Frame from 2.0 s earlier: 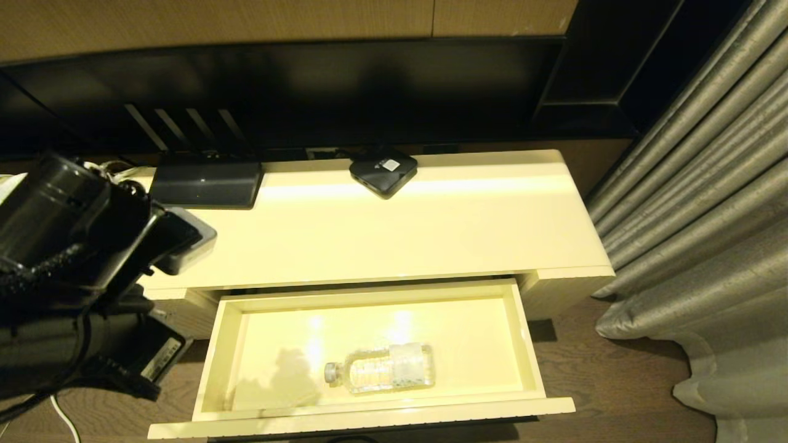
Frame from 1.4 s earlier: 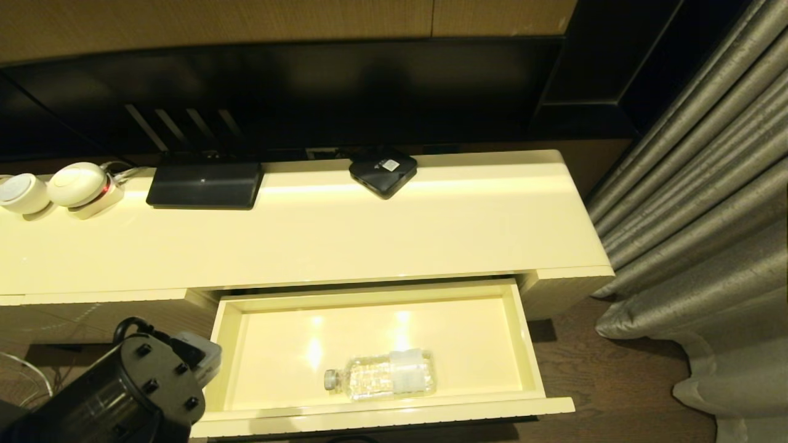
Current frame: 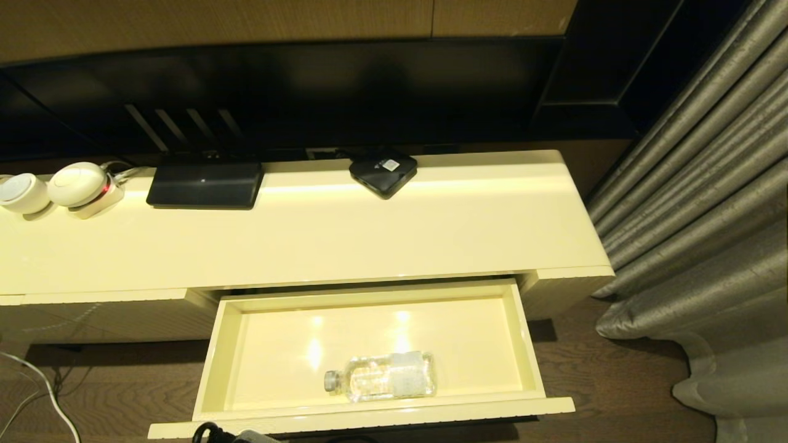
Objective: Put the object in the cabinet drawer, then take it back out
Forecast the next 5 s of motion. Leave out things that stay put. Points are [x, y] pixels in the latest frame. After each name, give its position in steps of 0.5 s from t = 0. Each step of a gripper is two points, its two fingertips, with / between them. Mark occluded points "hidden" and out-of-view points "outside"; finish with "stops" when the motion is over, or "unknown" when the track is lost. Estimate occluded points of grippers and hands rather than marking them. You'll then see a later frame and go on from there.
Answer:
cream cabinet drawer: [368, 361] [368, 361] [368, 361] [368, 361] [368, 356] [369, 335] [370, 311] [370, 287] [371, 267] [372, 259] [372, 256]
clear plastic water bottle: [383, 378] [383, 378] [383, 378] [383, 378] [383, 369] [383, 344] [382, 327] [382, 301] [382, 282] hidden hidden
robot's left gripper: outside outside outside outside [299, 427]/[300, 427] [303, 404]/[304, 404] [302, 368]/[304, 368] [306, 332]/[307, 332] [307, 317]/[308, 317] [308, 300]/[309, 300] [304, 291]/[305, 291]

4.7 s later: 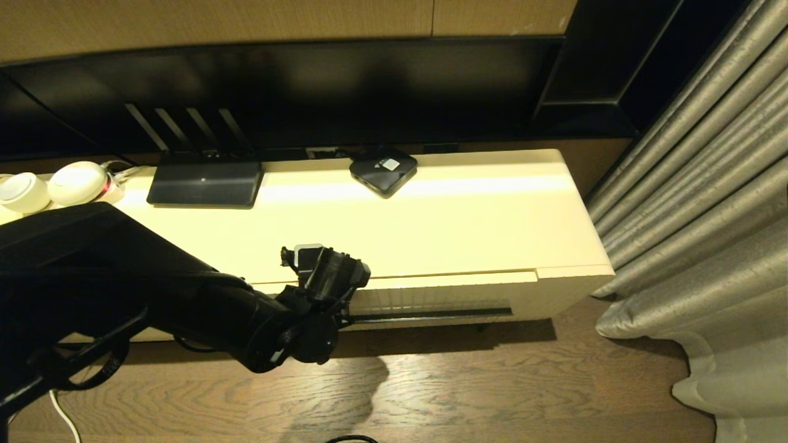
robot's left gripper: [309, 299]/[310, 298] [299, 273]/[300, 273] [247, 256]/[249, 256] [155, 318]/[156, 319] [162, 441]/[163, 442] [218, 442]/outside [240, 417]/outside [260, 399]/outside [273, 386]/outside [277, 387]/outside [285, 388]/outside

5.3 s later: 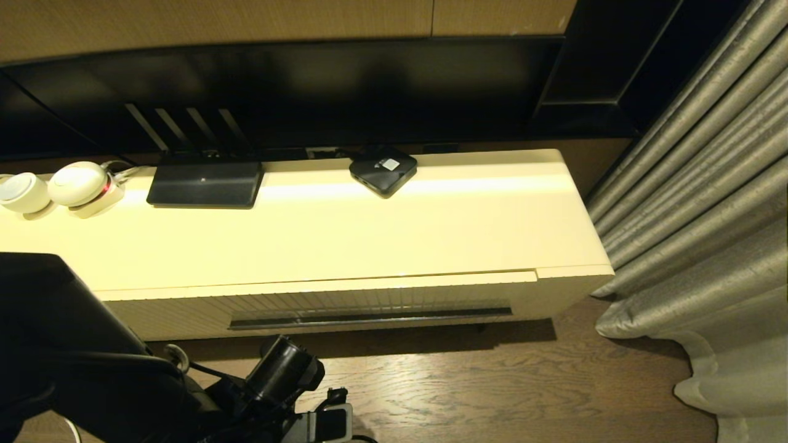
robot's left gripper: [291, 389]/outside [293, 374]/outside [296, 360]/[295, 426] [299, 351]/[300, 414] [304, 343]/[307, 403] [307, 336]/[311, 394] [314, 325]/[316, 381] [317, 319]/[316, 374] [319, 317]/[318, 371] [318, 319]/[317, 372] [317, 325]/[314, 379]

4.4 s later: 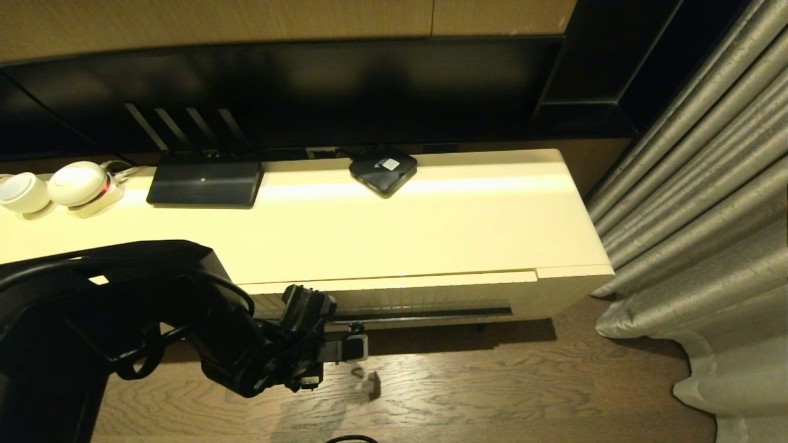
robot's left gripper: [318, 318]/[317, 372] [317, 324]/[314, 378] [317, 330]/[313, 386] [315, 334]/[310, 391] [314, 319]/[312, 376] [308, 310]/[306, 367] [302, 313]/[298, 370] [306, 312]/[302, 370] [314, 305]/[311, 363] [323, 310]/[325, 369] [321, 320]/[326, 379]

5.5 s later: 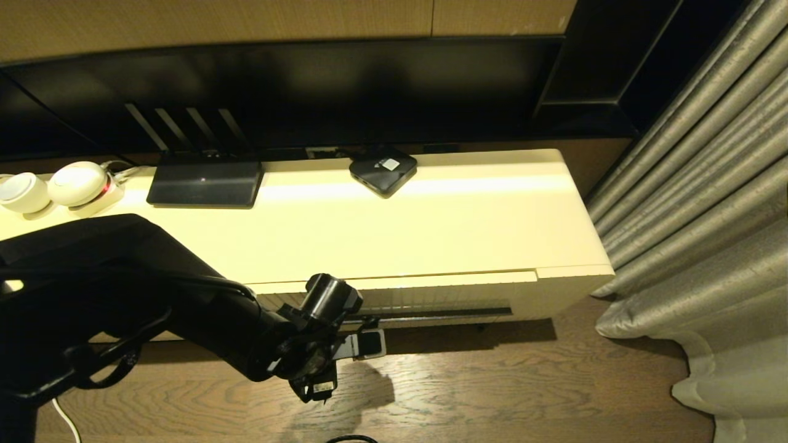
cream cabinet drawer: [372, 256] [372, 256] [372, 256] [372, 256] [372, 256] [372, 257] [371, 261] [371, 265] [371, 270] stops
robot's left gripper: [324, 325]/[327, 384] [329, 330]/[329, 389] [330, 323]/[328, 380] [333, 320]/[332, 375] [333, 317]/[333, 371] [334, 316]/[333, 370] [334, 320]/[332, 374] [333, 326]/[330, 382] [328, 336]/[323, 394] [326, 345]/[320, 406] [329, 335]/[325, 397]

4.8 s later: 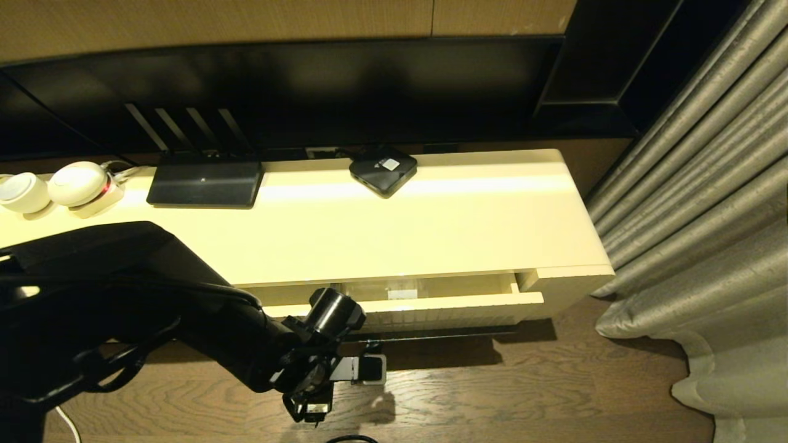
robot's left gripper: [328, 344]/[321, 408] [324, 308]/[329, 347] [246, 268]/[247, 269] [209, 244]/[210, 245] [274, 233]/[275, 234] [319, 276]/[320, 276] [325, 293]/[326, 293] [327, 294]/[328, 294] [332, 294]/[333, 294] [339, 294]/[340, 294] [338, 304]/[339, 304]

